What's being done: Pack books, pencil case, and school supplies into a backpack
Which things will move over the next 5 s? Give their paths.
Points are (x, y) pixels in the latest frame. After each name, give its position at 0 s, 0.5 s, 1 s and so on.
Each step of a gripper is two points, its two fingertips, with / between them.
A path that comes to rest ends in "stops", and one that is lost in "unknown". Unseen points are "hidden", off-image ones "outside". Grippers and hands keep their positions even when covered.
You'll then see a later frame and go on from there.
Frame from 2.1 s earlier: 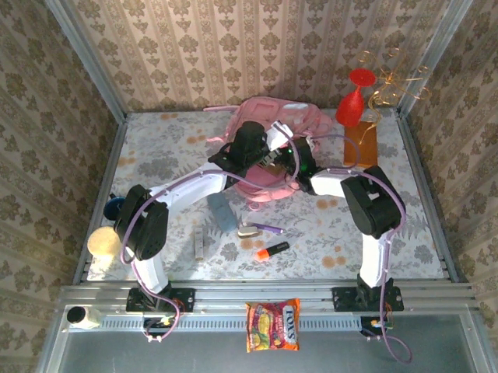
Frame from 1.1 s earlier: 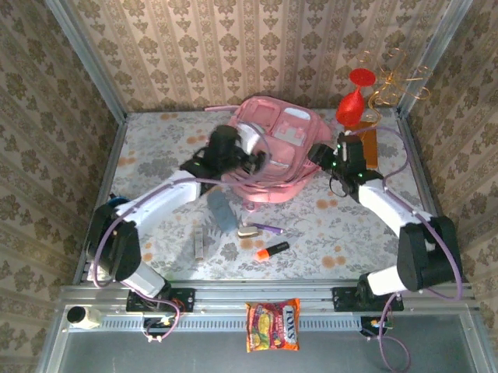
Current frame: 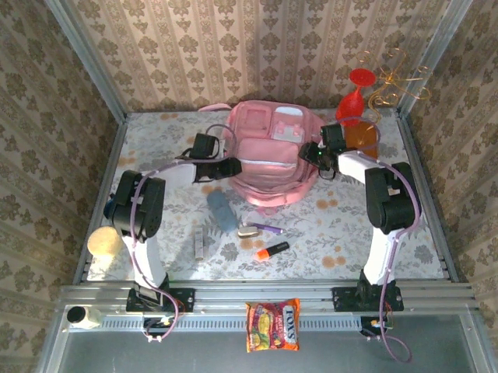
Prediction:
pink backpack: (272, 152) (261, 150) (256, 149) (252, 150) (251, 150) (251, 150) (254, 147) (259, 141) (263, 141) stops
left gripper: (240, 163)/(240, 169) (258, 171)/(259, 178) (245, 168)/(246, 175) (220, 162)/(222, 167) (213, 162)/(215, 167) (213, 163)/(215, 168) (218, 163)/(220, 167) (228, 162)/(231, 166) stops
right gripper: (303, 147)/(300, 155) (285, 129)/(284, 138) (280, 142)/(280, 150) (278, 166)/(278, 175) (282, 168)/(281, 177) (278, 172)/(277, 181) (282, 170)/(281, 178) (293, 164)/(292, 172) (254, 183)/(258, 195) (234, 192)/(237, 202) (234, 188)/(238, 197)

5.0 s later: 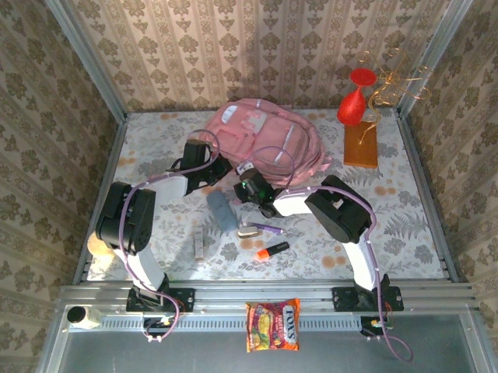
pink backpack: (264, 142) (264, 142) (265, 144) (261, 146) (257, 148) (253, 150) (249, 149) stops
left gripper: (228, 162)/(231, 166) (228, 162)/(231, 166) (227, 163)/(230, 168) (224, 160)/(227, 166) (221, 157)/(223, 164) (218, 153)/(219, 162) (252, 184)/(249, 194) (264, 184)/(261, 191) (261, 185)/(258, 190) (256, 185)/(253, 190) (248, 183)/(246, 187)
right gripper: (234, 188)/(238, 197) (240, 192)/(242, 201) (254, 198)/(255, 207) (258, 197)/(260, 205) (263, 195)/(265, 203) (268, 194)/(270, 200) (269, 193)/(271, 199) (274, 193)/(274, 200) (280, 190)/(281, 196) (286, 186)/(287, 192) (282, 184)/(283, 190)

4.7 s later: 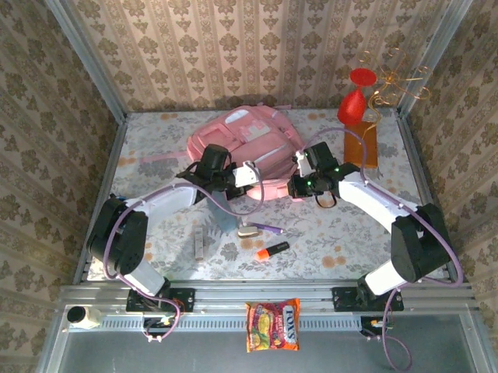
left gripper: (254, 185)/(251, 190) (253, 186)/(251, 192) (263, 189)/(260, 196) (261, 187)/(258, 191) (247, 187)/(244, 192) (247, 185)/(245, 191) (266, 184)/(262, 189) (258, 182)/(255, 186) (244, 181)/(242, 184) (263, 177)/(262, 185) (269, 179)/(267, 185)
right gripper: (289, 185)/(289, 191) (279, 185)/(280, 191) (276, 186)/(277, 192) (280, 183)/(281, 189) (283, 177)/(284, 184) (275, 179)/(276, 185) (276, 178)/(277, 184) (279, 175)/(280, 182) (283, 167)/(284, 174) stops

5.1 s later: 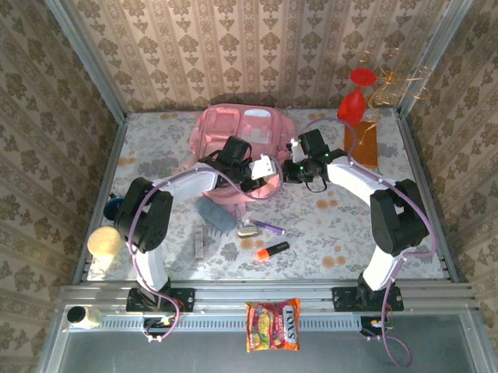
pink backpack: (240, 152) (241, 154) (243, 153) (245, 152) (249, 152) (252, 150) (256, 148) (260, 146) (252, 150) (246, 152) (246, 152)
left gripper: (269, 180)/(266, 184) (260, 180)/(258, 184) (259, 180)/(257, 184) (265, 180)/(262, 183) (274, 178)/(272, 183) (263, 175)/(261, 180) (248, 171)/(246, 176) (234, 167)/(232, 173) (238, 166)/(236, 175) (247, 172)/(244, 182) (254, 183)/(251, 191)
right gripper: (282, 169)/(283, 176) (288, 162)/(289, 168) (292, 158)/(293, 164) (307, 156)/(306, 165) (309, 151)/(307, 161) (302, 157)/(299, 166) (294, 163)/(291, 171) (285, 170)/(283, 177) (272, 172)/(270, 181) (267, 175)/(266, 183) (274, 177)/(274, 184)

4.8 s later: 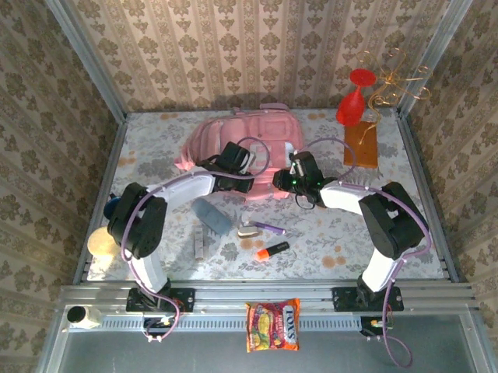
left gripper: (254, 182)/(251, 190) (254, 184)/(251, 193) (254, 186)/(251, 194) (251, 187)/(248, 195) (250, 188)/(247, 196) (251, 191)/(248, 199) (249, 192)/(246, 199) (241, 191)/(238, 198) (231, 187)/(228, 195) (232, 186)/(229, 194) (235, 185)/(232, 193)
right gripper: (275, 176)/(274, 183) (274, 177)/(273, 184) (274, 178)/(273, 185) (273, 178)/(272, 185) (273, 178)/(272, 185) (273, 178)/(272, 185) (274, 178)/(274, 184) (279, 176)/(278, 183) (283, 173)/(282, 180) (273, 178)/(273, 187) (264, 185)/(264, 194)

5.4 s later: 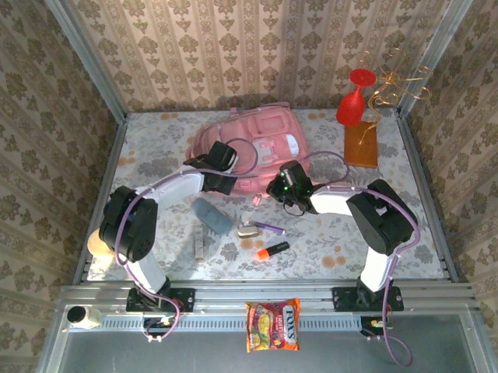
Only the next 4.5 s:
pink backpack: (251, 151) (261, 152) (261, 151) (261, 151) (260, 151) (263, 152) (262, 154) (258, 155) stops
left gripper: (234, 184)/(231, 192) (227, 180)/(224, 187) (234, 181)/(230, 188) (241, 182)/(238, 189) (243, 183)/(240, 190) (238, 182)/(235, 190) (238, 185)/(235, 192) (245, 189)/(242, 196) stops
right gripper: (269, 186)/(268, 192) (285, 180)/(283, 186) (284, 180)/(290, 190) (283, 180)/(297, 194) (279, 180)/(287, 191) (286, 178)/(285, 185) (297, 169)/(296, 175) (291, 168)/(296, 176) (278, 183)/(292, 196) (289, 183)/(289, 190)

